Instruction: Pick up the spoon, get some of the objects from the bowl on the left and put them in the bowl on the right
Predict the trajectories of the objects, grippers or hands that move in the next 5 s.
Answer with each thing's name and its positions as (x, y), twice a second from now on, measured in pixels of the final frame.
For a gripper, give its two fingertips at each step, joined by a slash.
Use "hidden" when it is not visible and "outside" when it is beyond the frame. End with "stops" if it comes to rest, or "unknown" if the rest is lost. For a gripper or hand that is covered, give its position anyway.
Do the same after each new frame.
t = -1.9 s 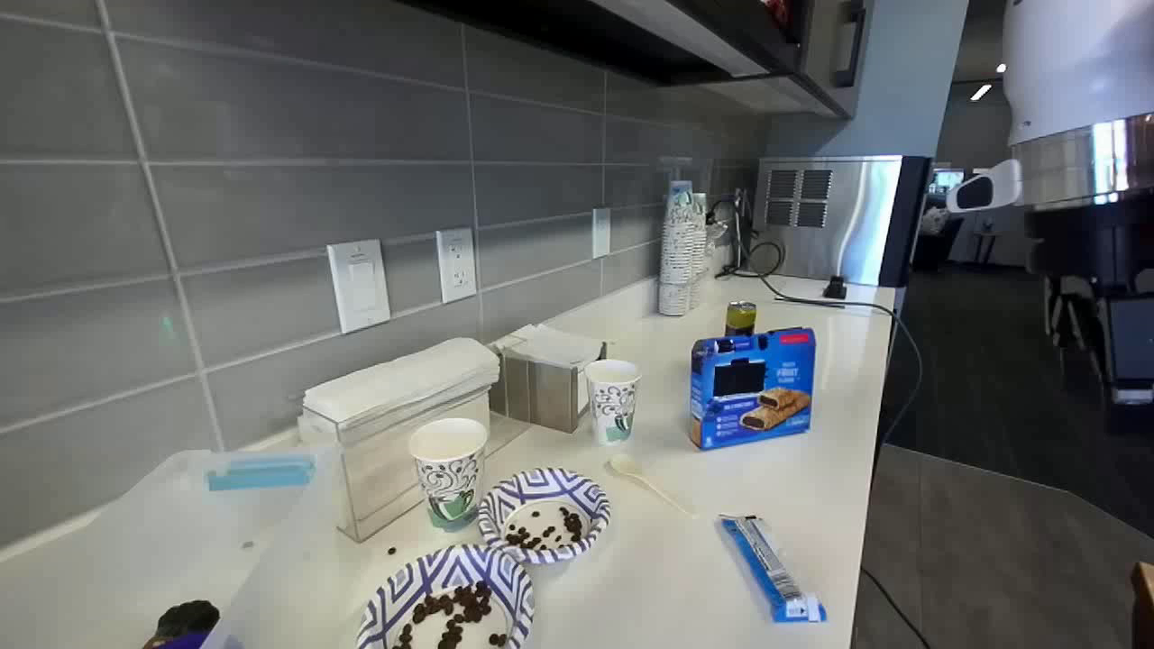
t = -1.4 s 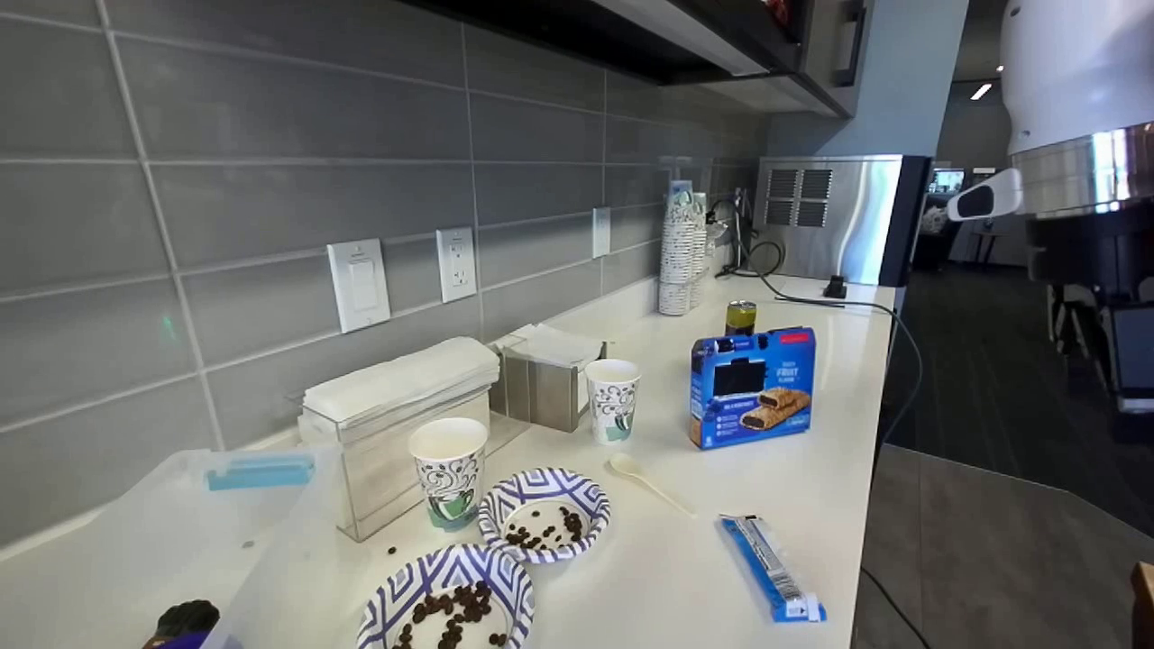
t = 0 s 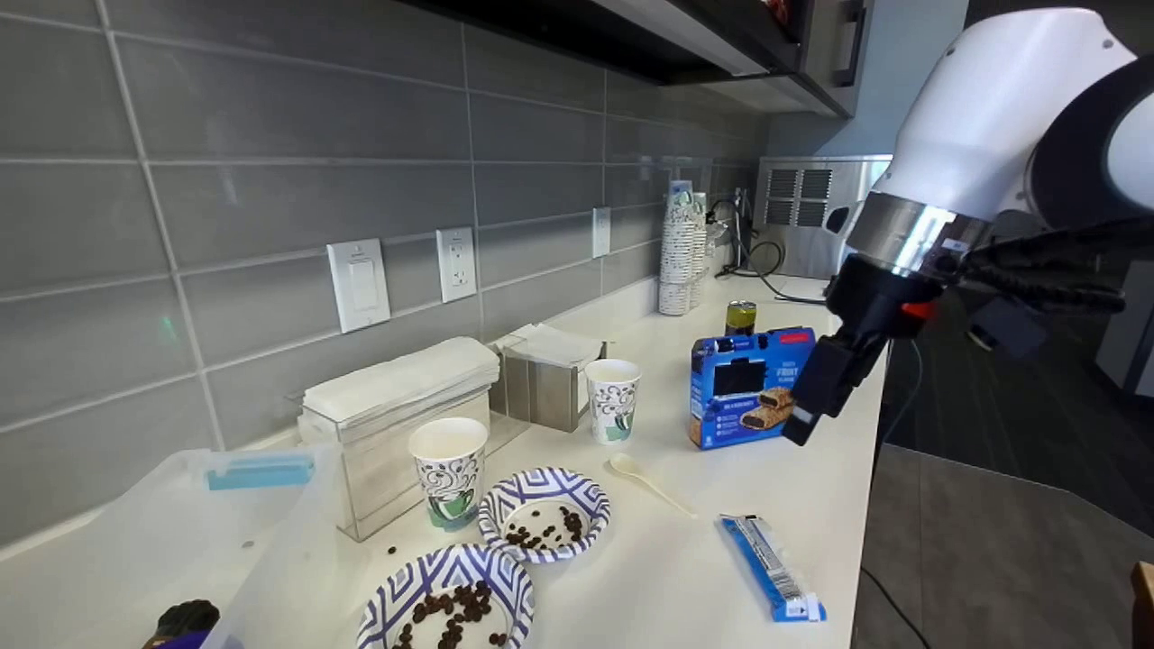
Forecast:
cream plastic spoon: (647, 483) (647, 483) (647, 483) (647, 483) (647, 483) (647, 483) (647, 483) (647, 483) (645, 484) (633, 469) (622, 439)
gripper: (826, 414)/(796, 440) (754, 464)/(715, 489) (724, 506)/(683, 532) (719, 503)/(678, 529) (694, 475)/(652, 495) (688, 461)/(647, 482) (684, 461)/(644, 486) (675, 473)/(638, 497) (650, 481)/(634, 491) (636, 474)/(630, 477) (619, 424)/(613, 428)

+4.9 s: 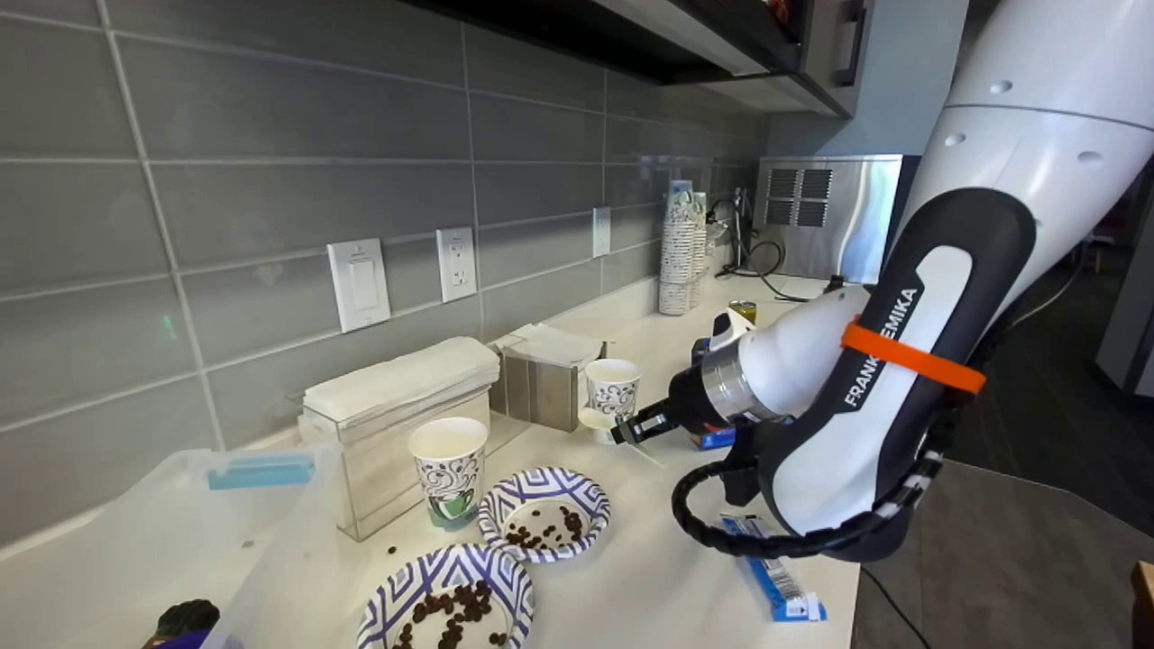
cream plastic spoon: (618, 434) (633, 453) (645, 470) (640, 479) (635, 489) (596, 585) (532, 624) (508, 626) (484, 628) (471, 629) (466, 629)
gripper: (620, 434)/(614, 438) (630, 427)/(624, 431) (656, 463)/(651, 467) (646, 477)/(641, 478) (642, 487)/(635, 488) (604, 580)/(595, 581) (546, 617)/(534, 617) (506, 621)/(492, 618) (488, 637)/(474, 632) (480, 638)/(466, 632) (473, 639)/(459, 631)

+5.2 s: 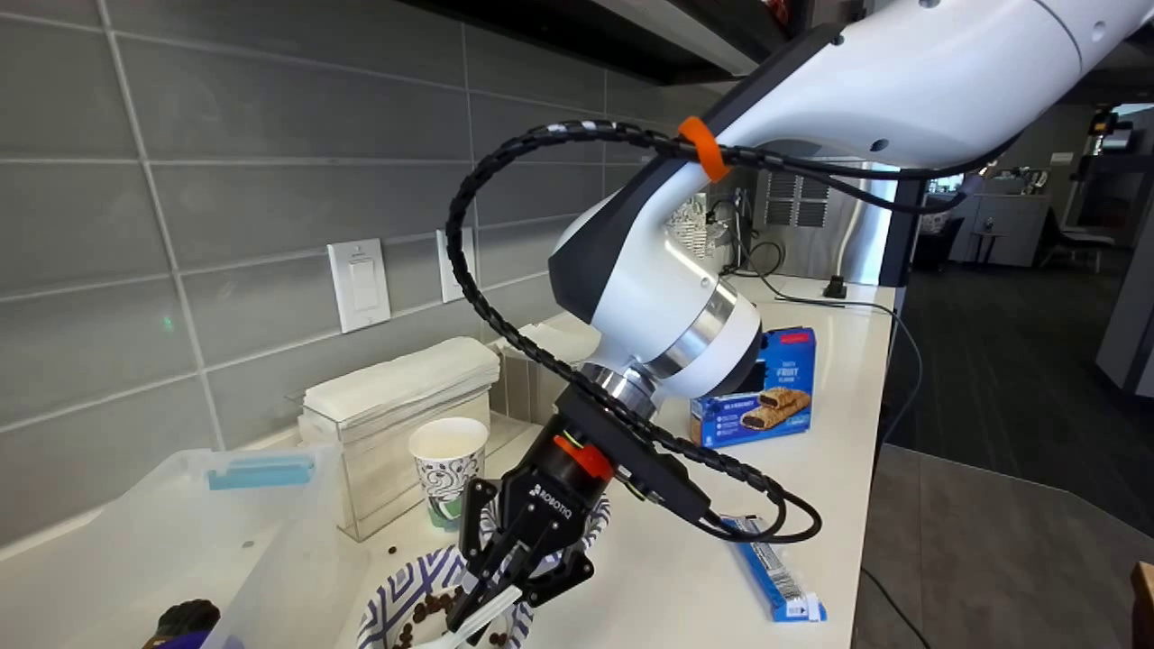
cream plastic spoon: (463, 629) (470, 638) (477, 644) (490, 644) (515, 645) (523, 646) (508, 638) (507, 621) (505, 604) (505, 584) (501, 579)
blue patterned paper bowl with many beans: (445, 618) (443, 625) (442, 629) (442, 629) (441, 631) (438, 630) (437, 621) (444, 609) (450, 598) (456, 591) (458, 591)
small cluster of coffee beans: (451, 633) (449, 638) (447, 642) (447, 642) (448, 643) (448, 640) (448, 629) (451, 612) (453, 595) (461, 575) (456, 568)
gripper: (470, 640)/(457, 632) outside outside outside/(471, 647) outside outside outside (497, 630)/(488, 633) (500, 601)/(492, 606) (507, 577)/(499, 583) (502, 571)/(495, 577)

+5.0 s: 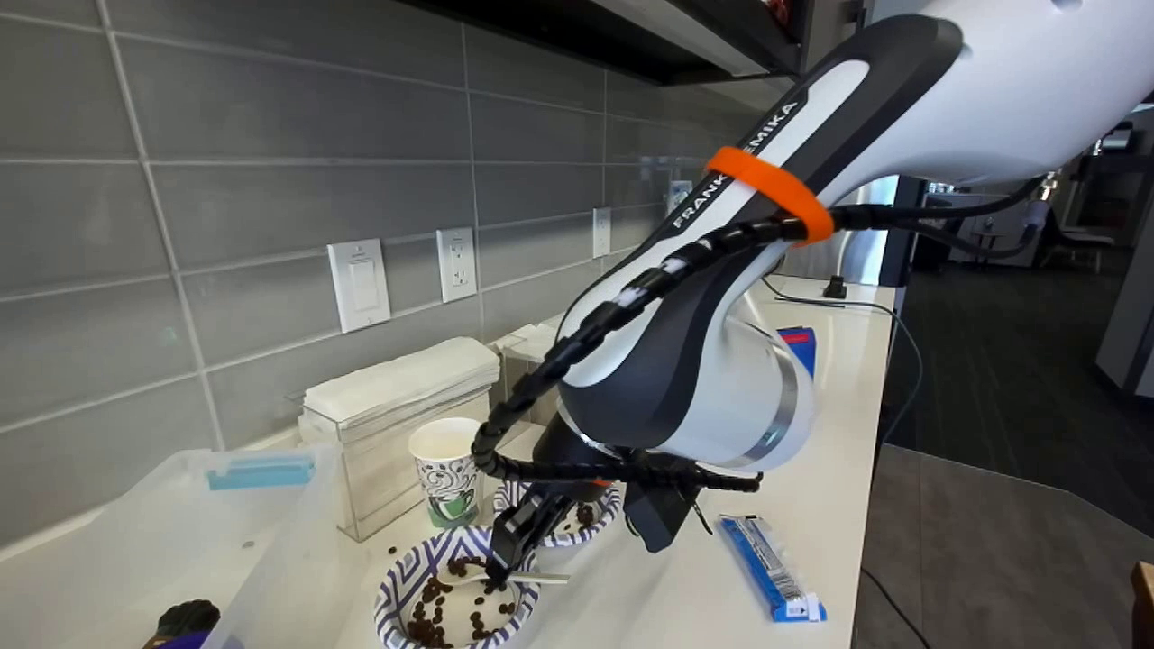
cream plastic spoon: (501, 579) (488, 577) (512, 533) (557, 484) (593, 462) (593, 463) (593, 456) (588, 455) (590, 445) stops
small cluster of coffee beans: (456, 568) (441, 566) (464, 523) (508, 478) (550, 456) (551, 465) (551, 462) (547, 468) (554, 466) (556, 469) (557, 480)
gripper: (502, 571)/(495, 577) (489, 570)/(482, 578) (509, 531)/(503, 540) (570, 469)/(565, 476) (592, 457)/(589, 464) (599, 457)/(597, 466) (594, 456)/(593, 465) (590, 450)/(591, 460) (594, 437)/(597, 447) (592, 434)/(596, 444) (596, 428)/(602, 437)

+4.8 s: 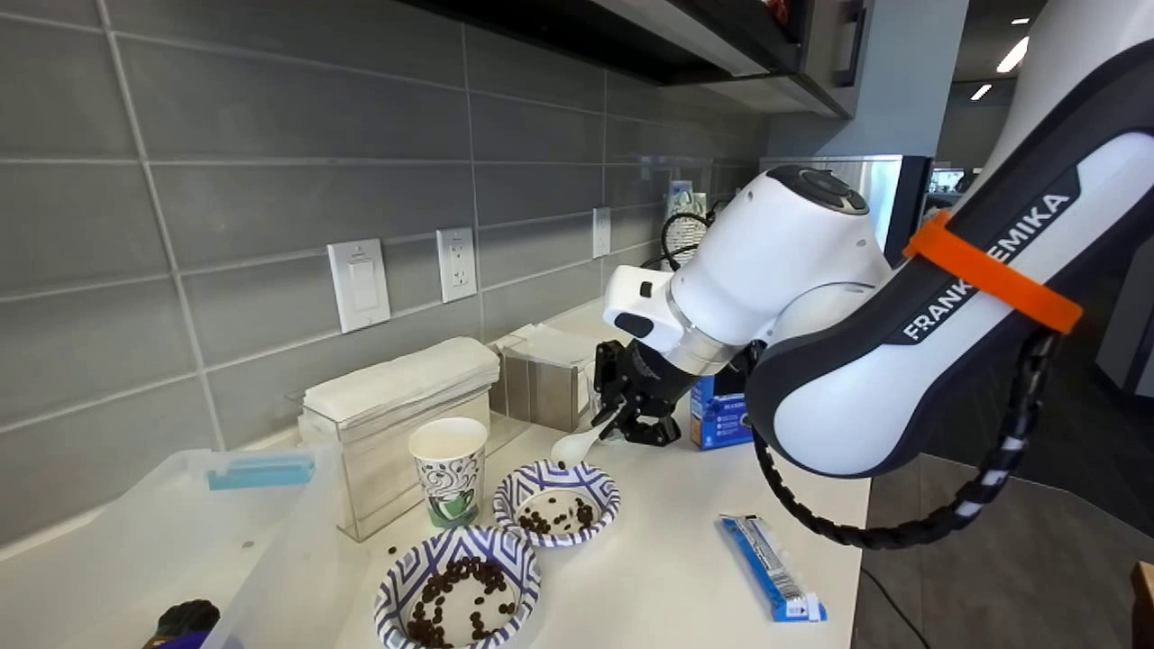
cream plastic spoon: (591, 434) (588, 438) (611, 412) (637, 387) (672, 401) (701, 416) (706, 429) (711, 443) (719, 470) (727, 506) (734, 516)
small cluster of coffee beans: (559, 467) (554, 499) stops
gripper: (598, 428)/(603, 436) (591, 431)/(598, 440) (598, 415)/(605, 423) (652, 388)/(656, 395) (698, 388)/(704, 394) (709, 401)/(717, 406) (711, 409)/(720, 413) (716, 420)/(727, 423) (724, 470)/(736, 473) (727, 494)/(739, 497) (733, 506)/(746, 508)

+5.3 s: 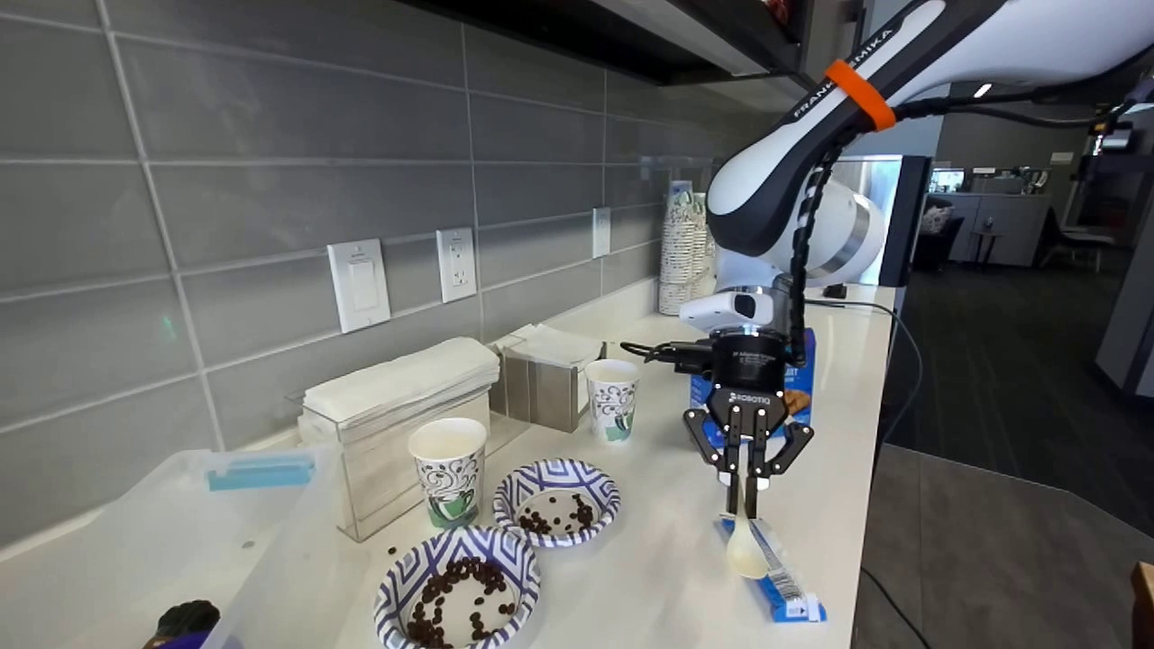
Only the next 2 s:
cream plastic spoon: (743, 526) (728, 561) (723, 573) (720, 579) (718, 586)
gripper: (737, 515)/(750, 517) (719, 542)/(731, 543) (694, 551)/(725, 554) (654, 463)/(728, 471) (651, 359)/(724, 382)

